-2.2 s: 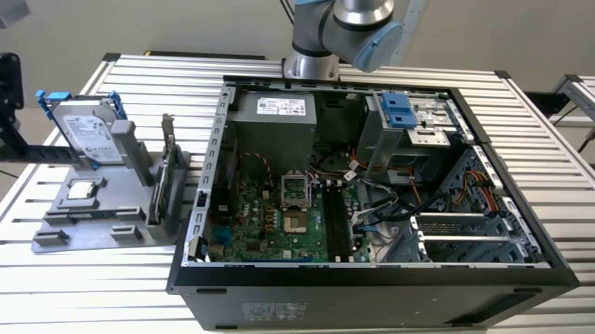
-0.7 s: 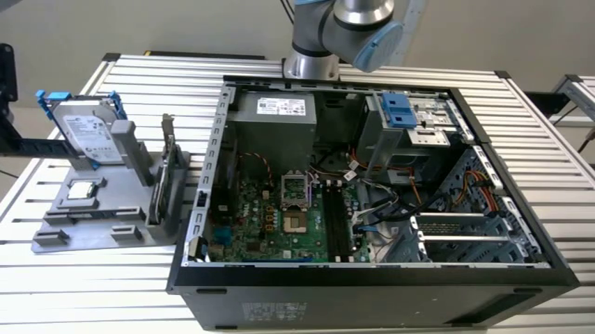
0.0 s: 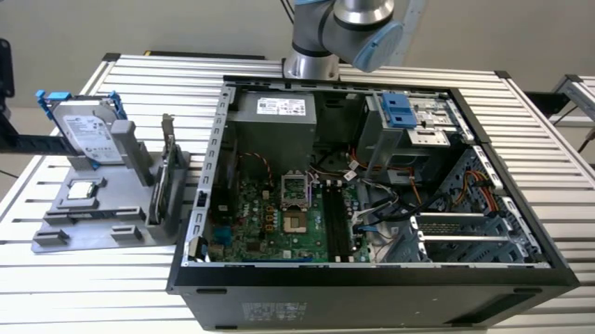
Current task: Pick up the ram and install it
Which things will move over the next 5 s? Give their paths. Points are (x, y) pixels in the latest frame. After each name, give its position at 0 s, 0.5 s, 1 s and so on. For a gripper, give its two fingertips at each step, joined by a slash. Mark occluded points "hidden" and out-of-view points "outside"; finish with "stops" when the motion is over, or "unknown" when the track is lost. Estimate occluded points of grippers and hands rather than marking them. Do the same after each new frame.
RAM stick: (1, 144) (0, 141) (0, 140) (0, 138) (0, 137) (0, 136) stops
gripper: (6, 145)/(6, 145) (5, 143)/(5, 143) (3, 142)/(3, 142) (2, 140)/(2, 140) (0, 138)/(0, 138) outside stops

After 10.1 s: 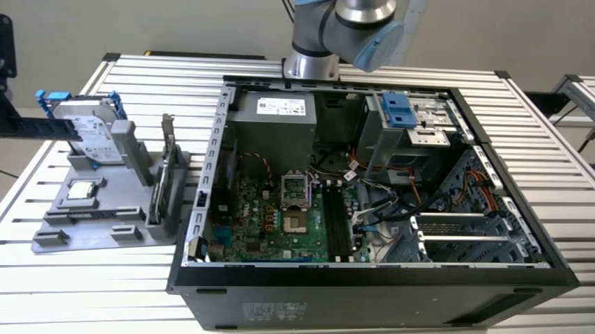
RAM stick: (2, 128) (4, 128) (6, 127) (8, 127) (11, 126) (18, 126) (23, 125) (28, 125) (32, 125) (36, 124) (40, 124)
gripper: (8, 129)/(8, 129) (9, 128)/(9, 128) (10, 128)/(10, 128) (11, 127)/(11, 127) (17, 127)/(17, 127) (23, 127)/(23, 127) (29, 126)/(29, 126) (34, 126)/(34, 126) (39, 126)/(39, 126) (42, 125)/(42, 125) (46, 125)/(46, 125)

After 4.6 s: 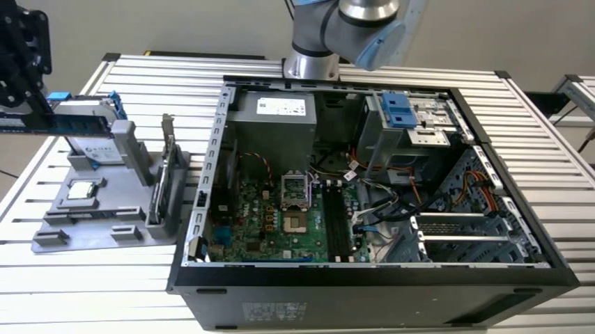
RAM stick: (37, 124) (41, 124) (44, 123) (47, 123) (49, 123) (52, 122) (54, 122) (57, 122) (60, 122) stops
gripper: (43, 125)/(43, 125) (46, 125)/(46, 125) (48, 125)/(48, 125) (50, 124)/(50, 124) (52, 124)/(52, 124) (55, 123)/(55, 123) (58, 123)/(58, 123) (60, 123)/(60, 123) (62, 122)/(62, 122) stops

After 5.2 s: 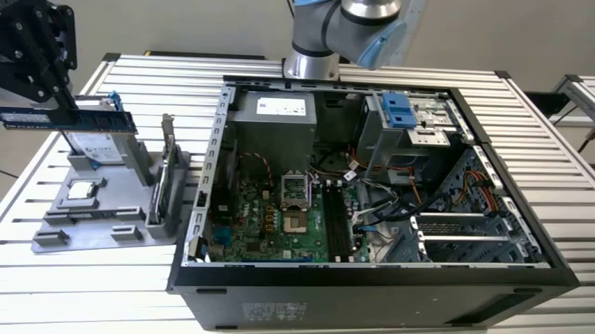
RAM stick: (64, 121) (66, 120) (69, 119) (71, 119) (73, 118) (75, 118) (78, 118) (81, 117) (84, 117) (87, 116) (89, 116)
gripper: (67, 121)/(67, 121) (69, 121)/(69, 121) (71, 121)/(71, 121) (73, 120)/(73, 120) (75, 120)/(75, 120) (77, 119)/(77, 119) (80, 119)/(80, 119) (84, 119)/(84, 119) (86, 118)/(86, 118) (89, 118)/(89, 118) (92, 117)/(92, 117)

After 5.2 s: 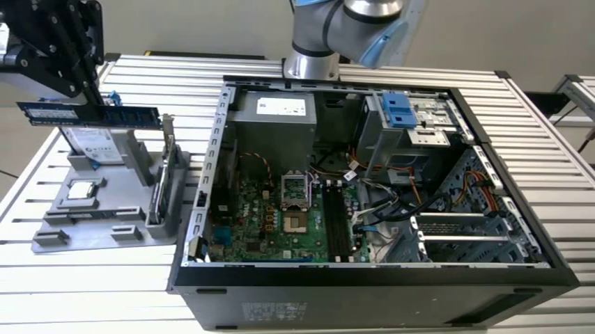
RAM stick: (90, 116) (93, 115) (96, 115) (99, 114) (102, 114) (104, 113) (107, 113) (109, 113) (111, 113) stops
gripper: (93, 117)/(93, 117) (96, 117)/(96, 117) (99, 116)/(99, 116) (101, 116)/(101, 116) (104, 116)/(104, 116) (107, 115)/(107, 115) (109, 115)/(109, 115) (112, 114)/(112, 114) (114, 114)/(114, 114) stops

